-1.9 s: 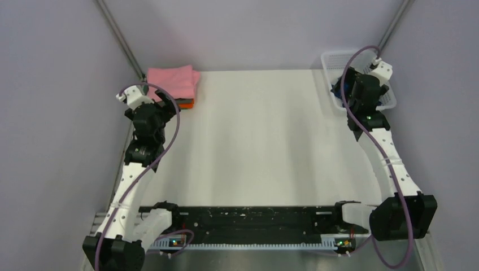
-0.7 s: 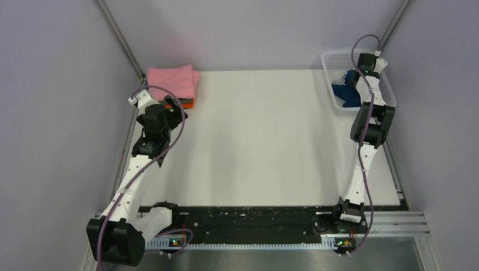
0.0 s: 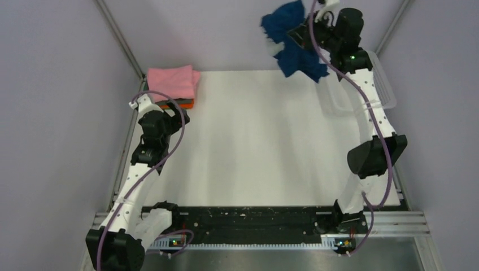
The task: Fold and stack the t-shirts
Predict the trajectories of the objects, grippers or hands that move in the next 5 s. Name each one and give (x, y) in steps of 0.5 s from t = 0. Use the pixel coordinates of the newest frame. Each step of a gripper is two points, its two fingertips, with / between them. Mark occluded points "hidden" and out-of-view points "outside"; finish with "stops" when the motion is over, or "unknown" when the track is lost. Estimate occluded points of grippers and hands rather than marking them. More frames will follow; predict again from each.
navy blue printed t-shirt: (294, 41) (258, 82) (265, 112) (269, 132) (267, 132) (264, 130) (255, 105) (254, 104) (251, 119) (251, 134) (251, 131)
robot's left gripper: (166, 121)/(184, 109) (162, 126)/(180, 113) (215, 145)/(232, 141) (241, 158)/(252, 160) (241, 157)/(241, 157) (227, 158)/(227, 158) (205, 116)/(205, 116) (156, 83)/(156, 83) (103, 57)/(103, 57) (174, 64)/(189, 57) (195, 105)/(214, 98)
robot's right gripper: (292, 32)/(292, 32) (276, 89)/(293, 84) (261, 94)/(279, 85) (237, 101)/(247, 95) (241, 110)/(249, 105) (247, 105)/(247, 105) (282, 51)/(282, 51) (346, 25)/(346, 25) (418, 20)/(418, 20) (325, 45)/(326, 45) (289, 84)/(308, 83)

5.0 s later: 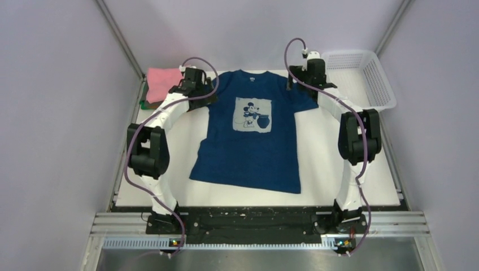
navy blue printed t-shirt: (251, 130) (251, 130) (262, 133) (266, 134) (264, 133) (262, 131) (263, 128) (263, 126) (264, 131) (262, 142) (260, 146)
robot's left gripper: (197, 107)/(215, 100) (221, 142)/(240, 138) (260, 157)/(275, 156) (255, 142)/(272, 145) (218, 106)/(236, 101) (214, 122)/(230, 117) (225, 148)/(243, 142) (219, 142)/(237, 136) (230, 142)/(247, 137) (207, 168)/(225, 159) (213, 121)/(232, 115)
robot's right gripper: (288, 83)/(307, 83) (268, 100)/(285, 100) (253, 101)/(267, 100) (255, 98)/(269, 97) (283, 124)/(302, 128) (281, 135)/(300, 140) (273, 93)/(290, 96) (292, 111)/(311, 116) (289, 140)/(306, 148) (310, 155)/(329, 165) (306, 121)/(324, 130)

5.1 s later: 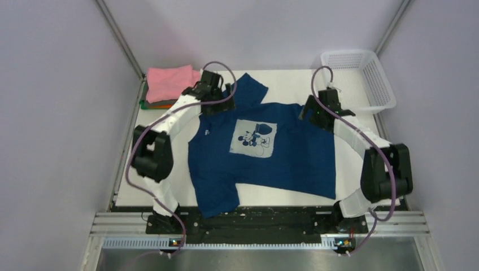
navy blue printed t-shirt: (260, 146) (260, 146) (256, 135) (254, 130) stops
robot's left gripper: (215, 113)/(234, 108) (216, 110)/(235, 110) (206, 100)/(224, 97) (209, 95)/(227, 92) (210, 145)/(231, 144) (206, 197)/(219, 196) (217, 199)/(217, 199) (218, 193)/(218, 193) (215, 196)/(215, 196) stops
robot's right gripper: (302, 117)/(320, 125) (295, 116)/(313, 121) (291, 98)/(309, 102) (290, 93)/(308, 96) (297, 111)/(316, 118) (308, 141)/(328, 149) (319, 152)/(338, 163) (324, 167)/(335, 175) (324, 162)/(333, 169) stops

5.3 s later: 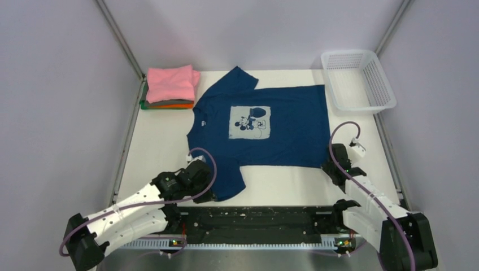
navy blue printed t-shirt: (254, 131) (256, 134) (258, 129) (259, 120) (259, 116) (259, 116) (259, 116) (258, 132) (256, 157) stops
robot's left gripper: (216, 198)/(216, 198) (218, 203)/(218, 203) (230, 150)/(230, 150) (217, 112)/(217, 112) (216, 94)/(216, 94) (207, 90)/(224, 86) (210, 121)/(226, 115) (208, 146)/(224, 139) (198, 179)/(215, 170) (210, 155)/(226, 146) (228, 111)/(244, 105)
robot's right gripper: (329, 165)/(329, 165) (332, 171)/(332, 171) (330, 155)/(330, 155) (332, 135)/(332, 135) (332, 126)/(332, 126) (321, 115)/(335, 123) (298, 129)/(315, 135) (302, 141)/(318, 149) (304, 172)/(320, 183) (306, 159)/(324, 170) (306, 140)/(324, 150)

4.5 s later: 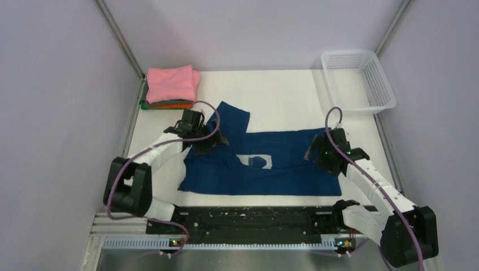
navy blue printed t-shirt: (256, 159) (256, 159) (256, 159) (256, 159) (256, 159) (256, 159) (256, 159) (258, 161) (260, 164) (262, 168) (261, 170)
robot's left gripper: (211, 151)/(228, 143) (228, 107)/(244, 102) (216, 99)/(232, 98) (220, 102)/(224, 102) (222, 107)/(222, 107) (224, 106)/(224, 106) (224, 112)/(224, 112) (222, 120)/(222, 120) (214, 140)/(214, 140) (203, 166)/(203, 166) (197, 175)/(197, 175)
robot's right gripper: (306, 158)/(324, 169) (307, 138)/(325, 148) (311, 127)/(329, 137) (311, 128)/(329, 137) (316, 121)/(333, 129) (319, 123)/(329, 128) (326, 130)/(327, 131) (330, 125)/(330, 125) (333, 127)/(333, 127) (334, 129)/(334, 129) (332, 143)/(332, 143)

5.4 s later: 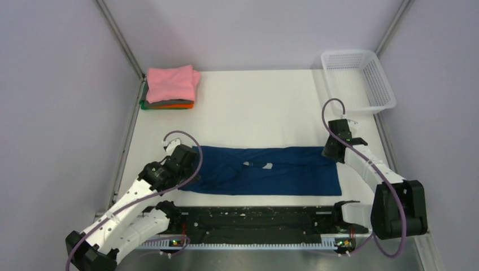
navy blue printed t-shirt: (260, 171) (260, 164) (260, 156) (260, 148) (260, 146) (260, 145) (260, 145) (260, 145) (260, 145) (259, 135) (259, 127)
robot's left gripper: (193, 178)/(197, 176) (191, 171)/(211, 162) (206, 147)/(224, 139) (252, 94)/(266, 88) (257, 90)/(271, 82) (228, 71)/(247, 65) (225, 189)/(241, 187) (232, 206)/(242, 203) (241, 205)/(241, 205) (248, 176)/(248, 176) (242, 138)/(242, 138)
robot's right gripper: (329, 154)/(337, 158) (319, 145)/(339, 154) (288, 154)/(306, 158) (258, 183)/(276, 178) (254, 182)/(272, 175) (275, 187)/(293, 189) (283, 204)/(293, 206) (286, 207)/(289, 207) (284, 205)/(284, 205) (277, 185)/(277, 185) (277, 143)/(277, 143)

